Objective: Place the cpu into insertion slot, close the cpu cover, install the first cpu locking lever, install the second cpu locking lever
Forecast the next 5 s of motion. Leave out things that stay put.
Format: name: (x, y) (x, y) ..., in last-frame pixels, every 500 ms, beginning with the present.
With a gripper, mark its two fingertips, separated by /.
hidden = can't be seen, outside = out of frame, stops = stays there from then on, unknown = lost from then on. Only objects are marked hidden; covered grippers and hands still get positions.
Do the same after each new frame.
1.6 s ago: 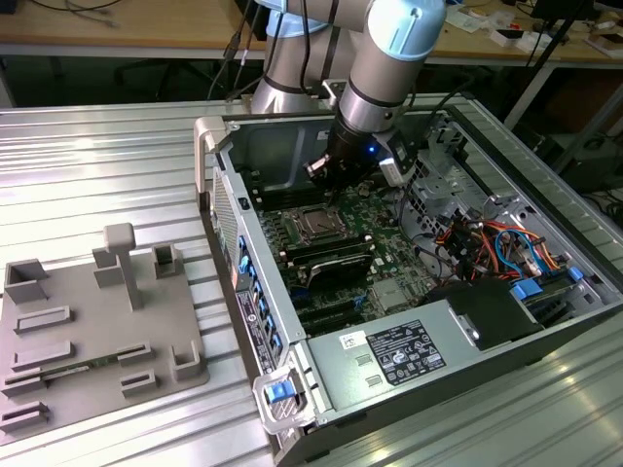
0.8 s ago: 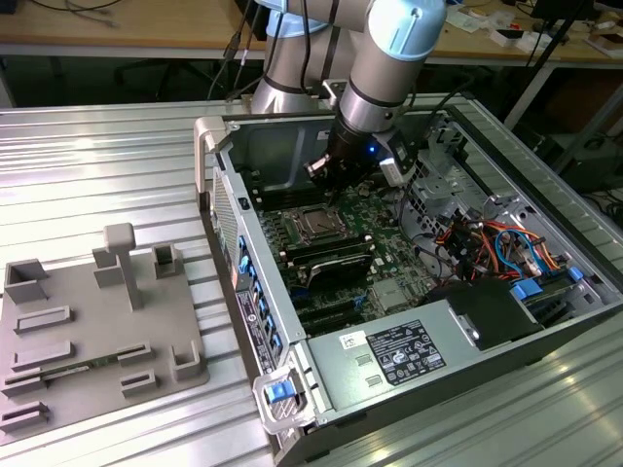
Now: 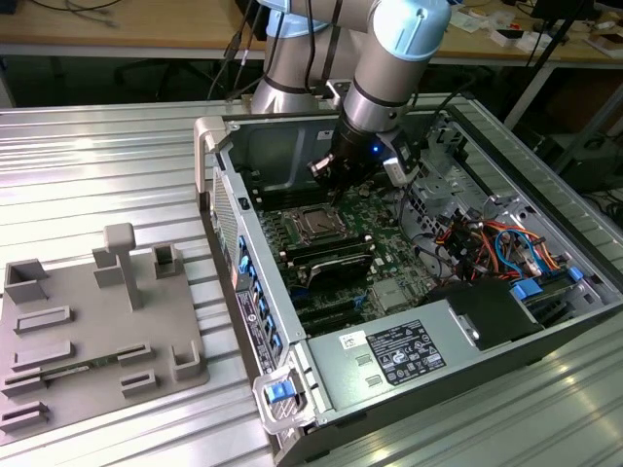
gripper: (336, 196)/(335, 196) (336, 195)/(336, 196) (338, 195)/(338, 195) (341, 200)/(340, 201) (345, 207)/(344, 207) (350, 212)/(349, 212) (351, 212)/(351, 212) (351, 212)/(351, 212) (353, 212)/(352, 212) (355, 217)/(354, 217) (347, 221)/(347, 221)

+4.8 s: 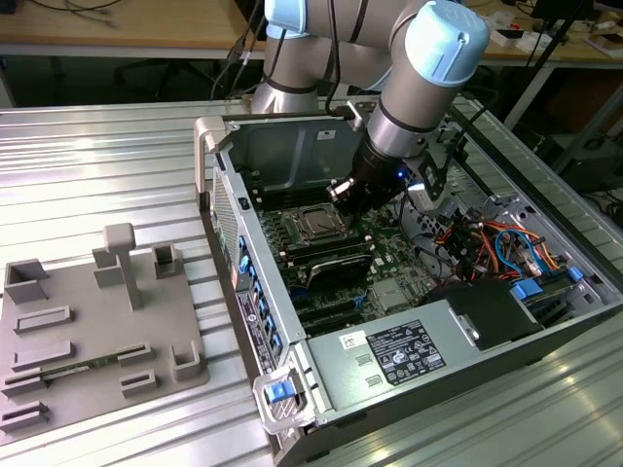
gripper: (351, 218)/(351, 219) (344, 224)/(344, 224) (334, 228)/(333, 228) (325, 233)/(325, 233) (314, 236)/(313, 236) (311, 236)/(311, 236) stops

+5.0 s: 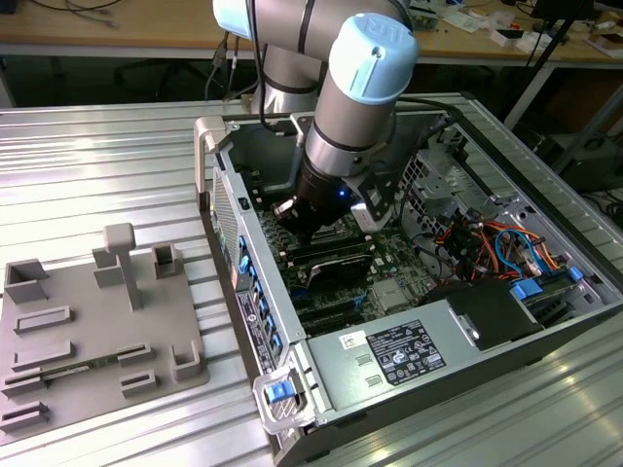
gripper: (307, 235)/(307, 235) (306, 234)/(306, 234) (307, 232)/(307, 232) (308, 230)/(307, 230) (310, 229)/(310, 229) (315, 224)/(315, 224) (325, 219)/(325, 219) (331, 214)/(331, 214) (334, 217)/(333, 217) (335, 221)/(335, 221) (335, 224)/(334, 224)

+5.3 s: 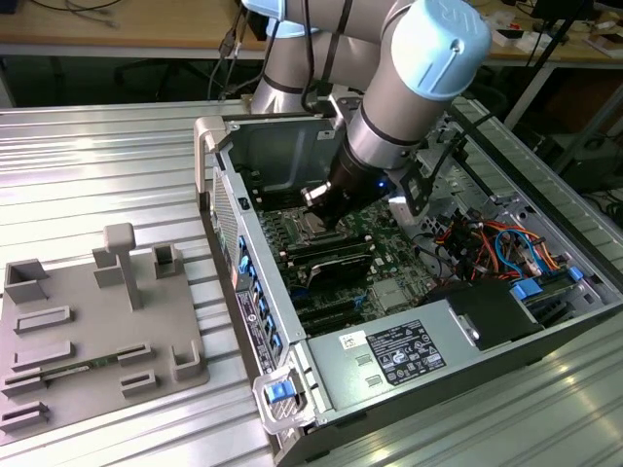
gripper: (332, 219)/(331, 219) (330, 226)/(330, 226) (326, 226)/(325, 226) (324, 224)/(323, 225) (323, 226)/(322, 226) (323, 228)/(323, 228) (321, 230)/(320, 230) (318, 229)/(318, 229) (316, 229)/(316, 229) (314, 231)/(313, 231) (312, 232)/(311, 232)

